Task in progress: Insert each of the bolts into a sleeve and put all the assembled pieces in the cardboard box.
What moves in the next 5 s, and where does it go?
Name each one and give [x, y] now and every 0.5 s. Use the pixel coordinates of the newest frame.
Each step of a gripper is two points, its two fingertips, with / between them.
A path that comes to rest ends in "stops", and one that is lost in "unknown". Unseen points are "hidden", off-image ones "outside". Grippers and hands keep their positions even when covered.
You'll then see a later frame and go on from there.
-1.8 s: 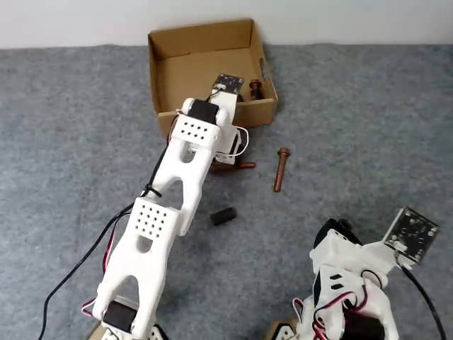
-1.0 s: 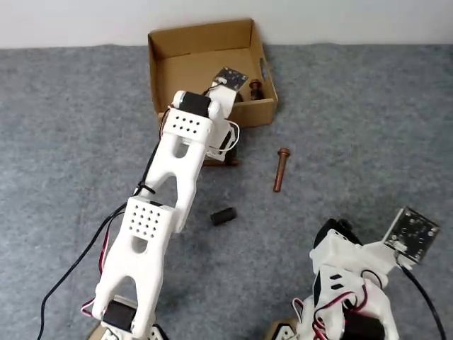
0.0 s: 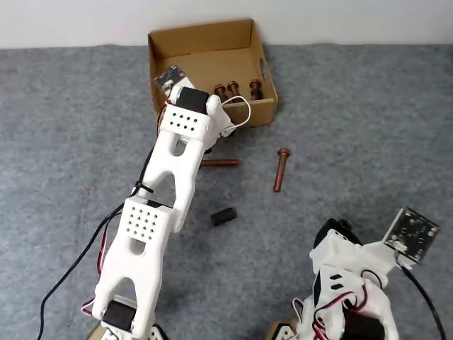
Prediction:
copper bolt: [214, 163] [216, 163] [214, 164] [214, 160] [193, 172] [178, 167] [178, 167] [177, 168] [175, 169] [166, 172] [158, 182]
black sleeve: [343, 228] [343, 228] [343, 228] [343, 228] [343, 228] [343, 228] [343, 228] [343, 228] [342, 228] [334, 227] [311, 226]
left gripper: [197, 156]/[211, 147] [210, 159]/[237, 140] [193, 171]/[218, 155] [192, 169]/[210, 154] [169, 172]/[181, 161] [155, 167]/[168, 157] [156, 178]/[185, 161] [162, 173]/[180, 160] [164, 168]/[175, 160] [158, 169]/[169, 163] [150, 172]/[162, 170]
right gripper: [332, 222]/[348, 231] [332, 222]/[348, 231] [332, 222]/[348, 231] [332, 222]/[348, 231] [332, 222]/[348, 231] [332, 222]/[348, 231] [332, 222]/[348, 231] [332, 222]/[348, 231] [331, 222]/[348, 230] [323, 221]/[340, 229] [300, 223]/[318, 227]

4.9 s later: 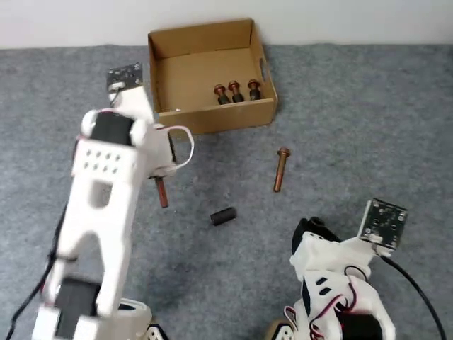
copper bolt: [159, 183] [156, 181] [165, 184] [189, 194] [207, 208] [216, 224] [222, 237] [234, 244] [265, 226] [285, 191] [275, 139]
black sleeve: [316, 226] [292, 227] [262, 229] [234, 235] [228, 240] [229, 242] [229, 247] [235, 248] [265, 230] [284, 219] hidden
left gripper: [151, 171]/[163, 170] [146, 173]/[161, 172] [153, 178]/[170, 177] [176, 188]/[193, 186] [194, 201]/[211, 201] [203, 214]/[221, 219] [208, 223]/[230, 233] [206, 227]/[228, 240] [171, 214]/[186, 217] [148, 210]/[158, 207] [142, 217]/[151, 215]
right gripper: [304, 222]/[323, 227] [281, 226]/[300, 225] [252, 231]/[270, 224] [224, 238]/[241, 226] [218, 243]/[234, 229] [219, 246]/[234, 230] [221, 250]/[234, 231] [227, 248]/[241, 229] [257, 222]/[275, 212] [273, 182]/[295, 179] [263, 132]/[285, 131]

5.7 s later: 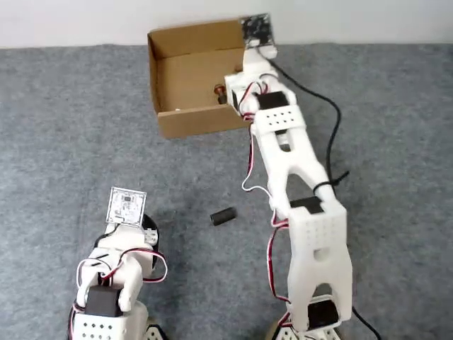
copper bolt: [243, 84] [239, 96] hidden hidden [244, 92] stops
assembled bolt and sleeve: [223, 99] [223, 99] [210, 101] [207, 101] stops
left gripper: [139, 218]/[148, 217] [139, 218]/[148, 217] [127, 217]/[135, 217] [114, 217]/[123, 216] [101, 217]/[110, 216] [95, 217]/[104, 216] [96, 217]/[105, 215] [98, 215]/[107, 214] [98, 215]/[107, 214] [115, 210]/[125, 208] [131, 192]/[141, 189]
right gripper: [236, 84]/[251, 82] [233, 98]/[248, 96] [227, 94]/[249, 89] [226, 133]/[243, 122] [225, 173]/[236, 156] [226, 214]/[222, 191] [226, 223]/[218, 203] [226, 223]/[219, 209] [239, 215]/[234, 200] [279, 175]/[294, 171] [334, 217]/[350, 223]

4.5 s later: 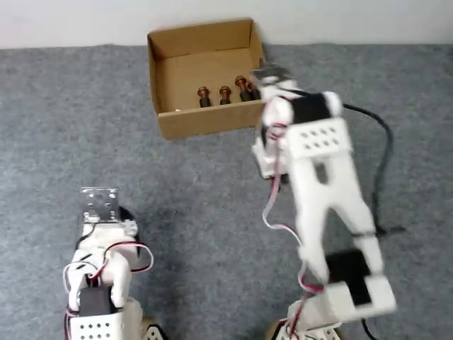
copper bolt: [281, 169] [281, 169] [281, 169] [281, 169] [281, 169] hidden hidden hidden [190, 191] [189, 195] [188, 202]
left gripper: [115, 210]/[125, 208] [131, 192]/[141, 189] [169, 178]/[181, 178] [221, 168]/[235, 173] [260, 166]/[277, 172] [272, 169]/[287, 174] [274, 171]/[286, 175] [258, 179]/[269, 182] [208, 199]/[219, 201] [180, 209]/[196, 211] [179, 207]/[202, 213]
right gripper: [279, 175]/[294, 171] [334, 217]/[350, 223] [357, 236]/[373, 245] [358, 238]/[375, 247] [359, 239]/[376, 248] [359, 239]/[376, 248] [359, 239]/[376, 248] [359, 239]/[376, 248] [359, 239]/[376, 248] [357, 239]/[374, 247] [354, 238]/[372, 246]

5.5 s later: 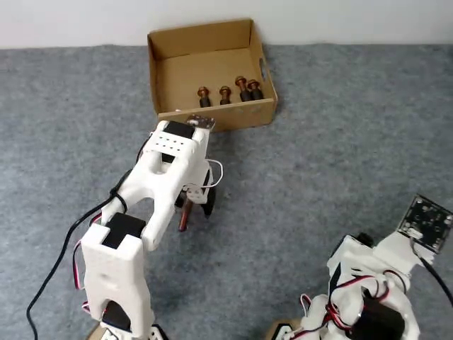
copper bolt: [188, 208] [189, 208] [190, 208] [182, 198] [172, 186] [171, 178] [201, 186] [206, 187] [202, 185] [206, 197] [215, 217]
black sleeve: [363, 241] [363, 241] [363, 241] [333, 230] [295, 217] [255, 208] [216, 215] [215, 216] [215, 212] [216, 215] [216, 220]
left gripper: [178, 205]/[208, 215] [181, 201]/[203, 208] [185, 197]/[198, 200] [176, 186]/[189, 188] [163, 173]/[179, 174] [159, 165]/[177, 165] [184, 175]/[203, 175] [190, 173]/[209, 175] [185, 172]/[204, 174] [190, 184]/[209, 189] [205, 206]/[224, 218]
right gripper: [350, 237]/[369, 245] [350, 237]/[369, 245] [350, 237]/[369, 245] [321, 229]/[339, 233] [284, 218]/[303, 218] [245, 211]/[264, 206] [208, 218]/[225, 206] [206, 222]/[224, 207] [206, 217]/[223, 205] [207, 219]/[224, 206] [208, 222]/[226, 209]

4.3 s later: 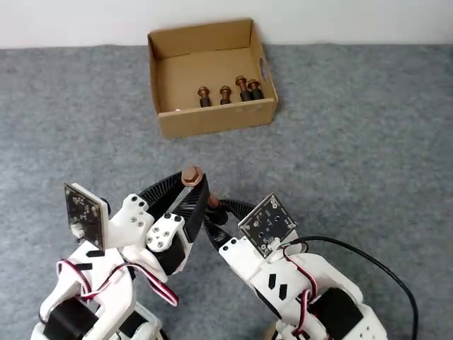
copper bolt: [244, 92] [244, 92] [244, 92] [244, 92] [244, 92] [244, 92] hidden hidden hidden [223, 98] [224, 98]
copper bolt: [202, 188] [211, 209] [226, 211] [244, 202] [266, 191] [286, 173] [271, 137] [256, 102] [246, 81] hidden hidden
black sleeve: [246, 97] [246, 97] [246, 97] [246, 97] [246, 97] [246, 97] hidden hidden hidden [223, 103] [224, 103]
black sleeve: [216, 212] [216, 218] [227, 214] [244, 204] [266, 192] [290, 181] hidden hidden hidden hidden hidden
assembled bolt and sleeve: [225, 101] [225, 101] [225, 101] [225, 101] [225, 101] [225, 101] [225, 101] [225, 101] [222, 101] [215, 101] [212, 101]
left gripper: [185, 175]/[203, 177] [199, 197]/[218, 206] [184, 203]/[201, 211] [151, 198]/[163, 200] [133, 206]/[143, 204] [139, 226]/[147, 224] stops
right gripper: [207, 217]/[224, 205] [208, 221]/[225, 208] [218, 214]/[236, 203] [234, 201]/[253, 193] [255, 187]/[275, 183] [273, 167]/[296, 168] [260, 134]/[280, 134] [247, 102]/[264, 100] [237, 85]/[254, 82] [233, 92]/[252, 88] [243, 95]/[263, 91]

